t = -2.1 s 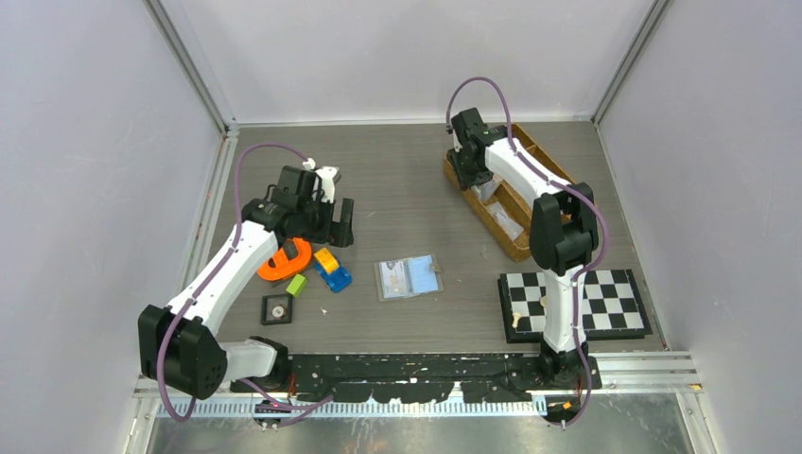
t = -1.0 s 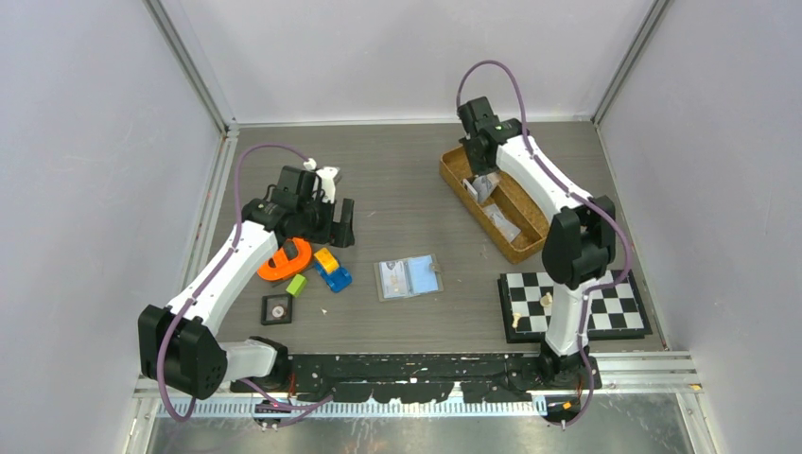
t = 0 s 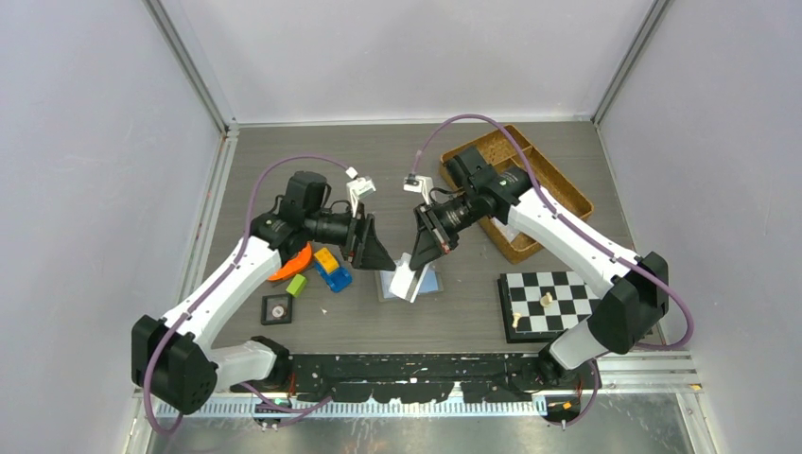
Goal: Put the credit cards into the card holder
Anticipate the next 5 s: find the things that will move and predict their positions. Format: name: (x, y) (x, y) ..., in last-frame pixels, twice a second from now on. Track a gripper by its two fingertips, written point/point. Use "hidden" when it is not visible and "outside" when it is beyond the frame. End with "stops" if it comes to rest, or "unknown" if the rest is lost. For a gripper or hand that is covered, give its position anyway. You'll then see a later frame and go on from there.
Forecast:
robot's left gripper: (388, 255)/(396, 266) (404, 276)/(405, 277) (400, 273)/(400, 273) (396, 266)/(396, 266) (398, 268)/(399, 268) (401, 273)/(401, 273) (402, 275)/(402, 275) (403, 276)/(403, 276) stops
robot's right gripper: (412, 266)/(412, 266) (410, 269)/(411, 268) (421, 249)/(441, 244) (419, 265)/(443, 261) (438, 270)/(444, 269) stops

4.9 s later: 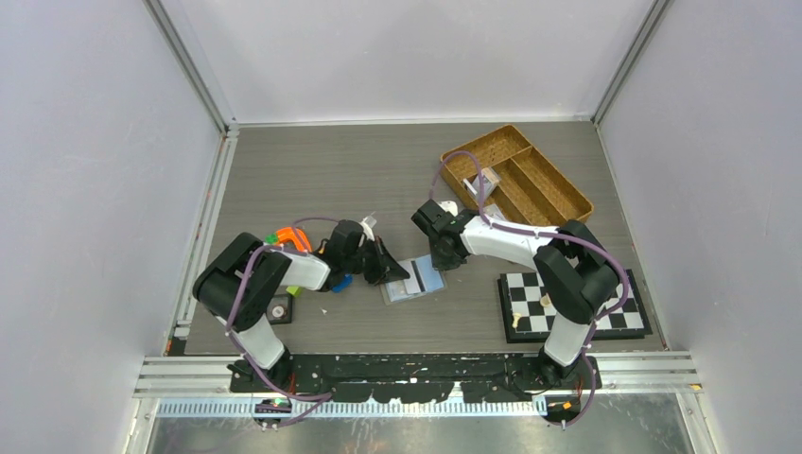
robot's left gripper: (408, 275)/(408, 275) (411, 276)/(411, 275) (402, 275)/(409, 272) (401, 279)/(411, 276) (413, 279)/(418, 277) (419, 277)/(423, 276) (405, 270)/(422, 268) (377, 277)/(399, 276) (372, 281)/(391, 280) stops
robot's right gripper: (443, 268)/(445, 268) (443, 268)/(445, 268) (443, 268)/(445, 268) (443, 268)/(445, 268) (443, 268)/(445, 268) (443, 268)/(445, 268) (439, 268)/(455, 266) (430, 270)/(443, 270) (433, 281)/(441, 281) stops

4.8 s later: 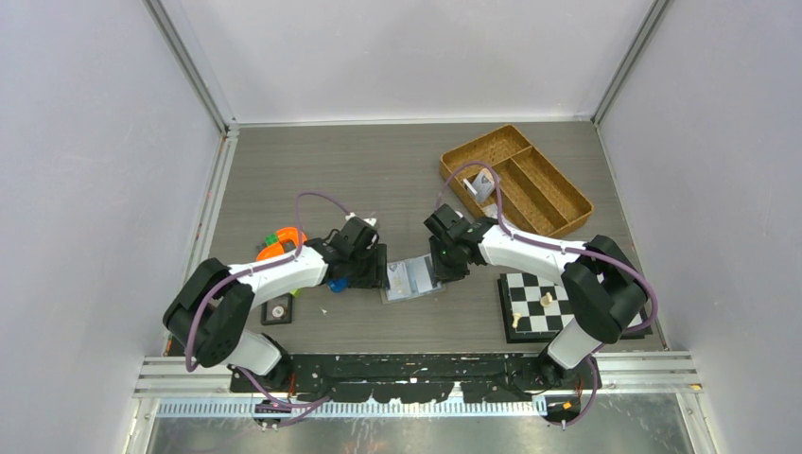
robot's left gripper: (372, 285)/(388, 285) (373, 286)/(388, 285) (377, 286)/(389, 286) (381, 286)/(392, 285) (371, 282)/(386, 281) (352, 281)/(371, 278) (344, 257)/(364, 254) (312, 228)/(339, 228) (309, 232)/(337, 233) stops
robot's right gripper: (435, 280)/(443, 280) (433, 281)/(439, 281) (429, 278)/(434, 278) (420, 276)/(424, 276) (406, 277)/(412, 277) (398, 274)/(415, 273) (442, 243)/(471, 242) (468, 192)/(501, 190) (453, 192)/(480, 184) (449, 198)/(470, 190) (450, 198)/(468, 192)

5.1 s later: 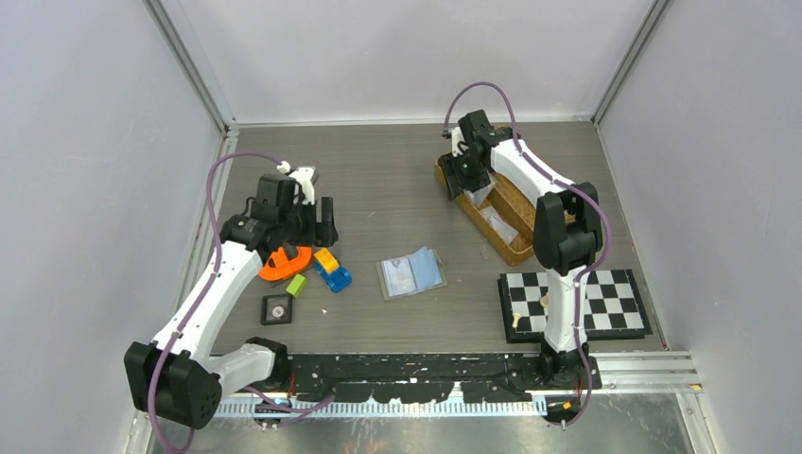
silver printed credit card: hidden hidden hidden (471, 192) (474, 189) (456, 227) (438, 272) (428, 297) (426, 285) (425, 265) (424, 250)
robot's left gripper: (309, 234)/(337, 236) (309, 234)/(337, 236) (309, 234)/(337, 236) (309, 234)/(337, 236) (311, 235)/(337, 237) (356, 243)/(377, 252) (407, 264)/(417, 276) (420, 295)/(421, 301) (428, 304)/(428, 304) (425, 276)/(425, 276) (429, 265)/(430, 265)
robot's right gripper: (450, 198)/(467, 192) (452, 197)/(465, 193) (454, 193)/(463, 190) (458, 191)/(462, 190) (470, 181)/(470, 181) (472, 184)/(472, 184) (436, 278)/(436, 278) (432, 285)/(432, 285) (430, 278)/(436, 272) (433, 256)/(449, 248) (424, 249)/(427, 249)

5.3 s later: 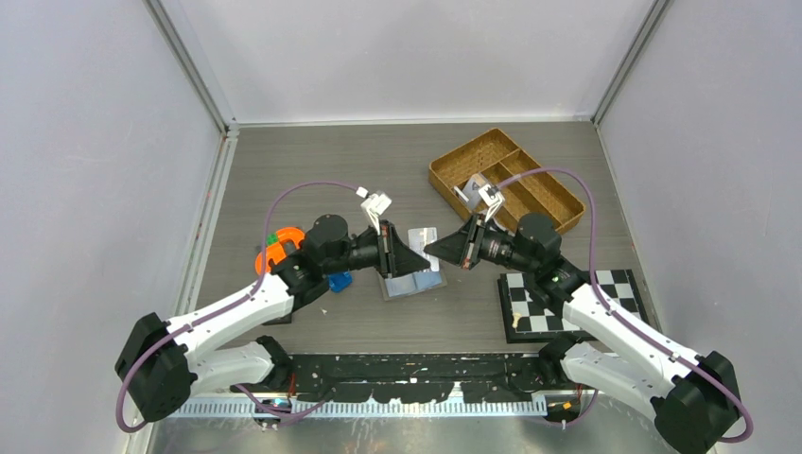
silver printed credit card: (424, 248) (431, 257) (428, 266) (426, 268) (424, 270) (424, 271) (426, 273) (424, 273) (420, 273) stops
robot's left gripper: (428, 262)/(429, 263) (389, 273)/(412, 276) (373, 279)/(395, 279) (375, 281)/(390, 281) (381, 276)/(392, 276) stops
robot's right gripper: (426, 247)/(426, 247) (432, 259)/(432, 259) (425, 266)/(425, 266) (424, 264)/(424, 264) (422, 268)/(422, 268) (423, 266)/(424, 266) (426, 271)/(426, 271) (425, 271)/(425, 271) stops

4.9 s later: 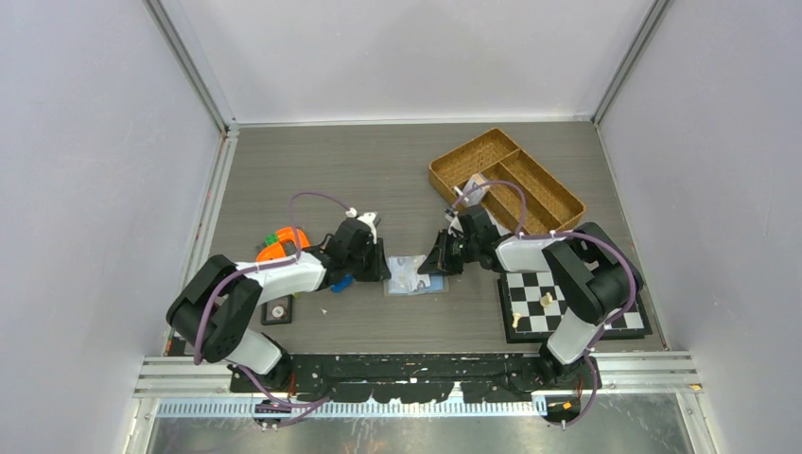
clear blue card holder: (416, 275) (416, 275) (424, 276) (432, 278) (441, 280) (439, 280) stops
silver printed credit card: (417, 273) (415, 275) (422, 277) (430, 279) (438, 281) (433, 280) (429, 280) (425, 281) stops
robot's left gripper: (384, 275)/(390, 275) (383, 276)/(389, 276) (384, 282)/(390, 283) (373, 285)/(389, 286) (385, 283)/(399, 283) (403, 277)/(410, 276) (406, 277)/(409, 276) (406, 276)/(407, 276) (406, 277)/(406, 277) (404, 280)/(405, 280) (402, 283)/(402, 283)
robot's right gripper: (420, 272)/(421, 272) (417, 271)/(421, 273) (413, 271)/(425, 273) (430, 271)/(452, 271) (432, 273)/(453, 274) (431, 275)/(453, 277) (426, 276)/(440, 277) (420, 278)/(433, 278) (422, 275)/(444, 275) (457, 277)/(484, 282) (455, 284)/(474, 287)

